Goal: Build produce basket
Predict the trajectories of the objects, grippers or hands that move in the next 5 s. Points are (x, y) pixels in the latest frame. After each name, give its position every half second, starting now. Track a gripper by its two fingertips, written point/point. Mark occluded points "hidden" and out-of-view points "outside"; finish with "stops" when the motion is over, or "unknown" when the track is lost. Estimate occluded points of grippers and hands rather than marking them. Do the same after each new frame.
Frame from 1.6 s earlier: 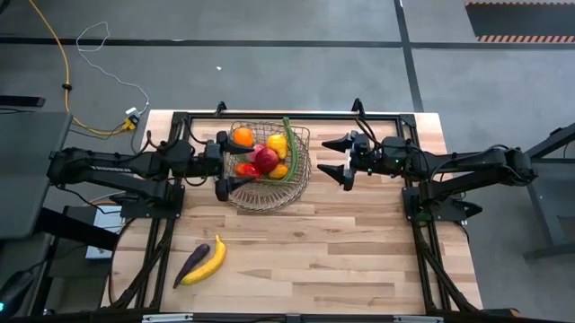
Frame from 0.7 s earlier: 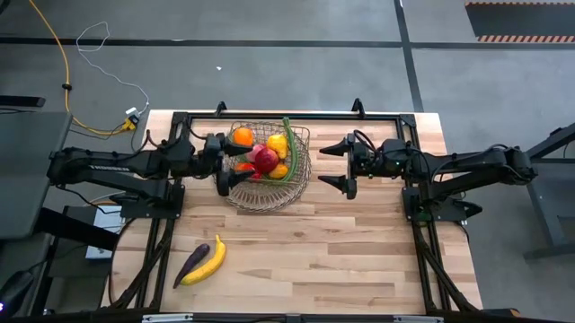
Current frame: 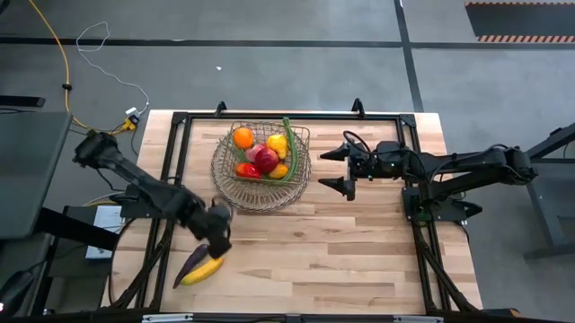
yellow banana: (207, 265) (207, 265) (207, 265) (214, 253) (228, 230) (248, 147) (259, 148) (260, 147) (274, 148) (284, 153) (289, 162)
purple eggplant: (191, 263) (190, 262) (189, 261) (187, 255) (183, 243) stops
robot's left gripper: (213, 233)/(226, 250) (209, 252)/(225, 268) (211, 253)/(226, 268) (216, 256)/(222, 263) (231, 235)/(233, 243) (257, 153)/(256, 163) (267, 148)/(265, 156) (266, 149)/(265, 157) (272, 145)/(273, 153) (287, 156)/(288, 167) (281, 151)/(282, 165)
robot's right gripper: (318, 180)/(319, 157) (318, 179)/(320, 156) (318, 177)/(321, 155) (318, 177)/(322, 155) (318, 177)/(322, 156) (317, 167)/(321, 146) stops

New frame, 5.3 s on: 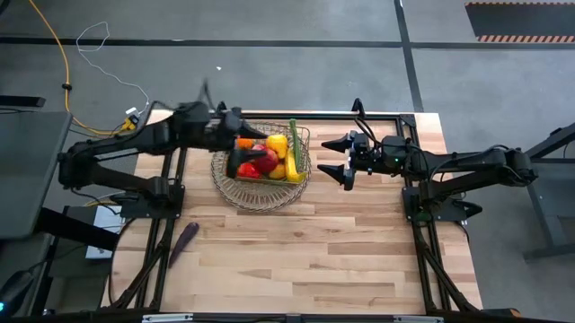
robot's left gripper: (268, 138)/(268, 153) (252, 147)/(249, 161) (251, 147)/(249, 161) (252, 147)/(249, 161) (253, 160)/(251, 170) (215, 218)/(220, 225) (192, 228)/(201, 236) (183, 228)/(193, 236) (187, 231)/(197, 240) (189, 234)/(197, 241) (192, 235)/(197, 242)

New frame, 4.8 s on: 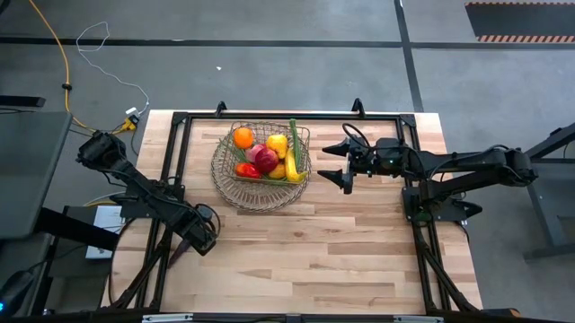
purple eggplant: (185, 244) (185, 244) (185, 244) (201, 236) (220, 226) (243, 203) (250, 181) (250, 164) (257, 157) (259, 153) (257, 157)
robot's left gripper: (191, 235)/(197, 241) (192, 236)/(198, 242) (193, 235)/(198, 242) (194, 237)/(199, 243) (220, 229)/(223, 236) (254, 192)/(255, 200) (258, 172)/(257, 182) (252, 147)/(252, 156) (262, 144)/(261, 152) (262, 139)/(263, 148) (270, 151)/(270, 160)

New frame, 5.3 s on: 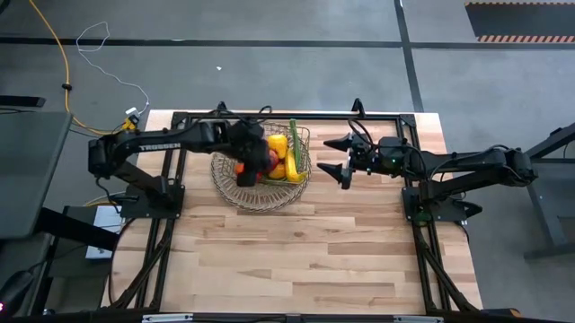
robot's left gripper: (268, 160)/(267, 169) (272, 157)/(270, 173) (276, 140)/(274, 158) (248, 134)/(247, 149) (240, 137)/(241, 150) (242, 159)/(241, 168) (230, 167)/(230, 167) (228, 173)/(228, 173) (226, 176)/(226, 176) stops
robot's right gripper: (317, 164)/(323, 144) (317, 163)/(323, 143) (317, 162)/(323, 142) (317, 162)/(323, 142) (317, 161)/(323, 140) (317, 161)/(322, 141) (317, 161)/(322, 141) (317, 161)/(322, 141) (317, 161)/(322, 141) (317, 162)/(322, 142) (329, 160)/(333, 146)

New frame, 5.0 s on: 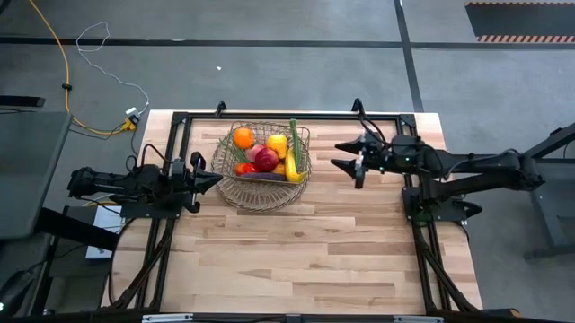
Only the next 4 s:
robot's left gripper: (223, 178)/(223, 178) (223, 178)/(223, 178) (223, 178)/(223, 178) (223, 178)/(223, 178) (223, 179)/(223, 179) (225, 194)/(225, 194) stops
robot's right gripper: (329, 160)/(333, 146) (350, 170)/(350, 169) (357, 180)/(357, 180) (358, 186)/(358, 186) stops

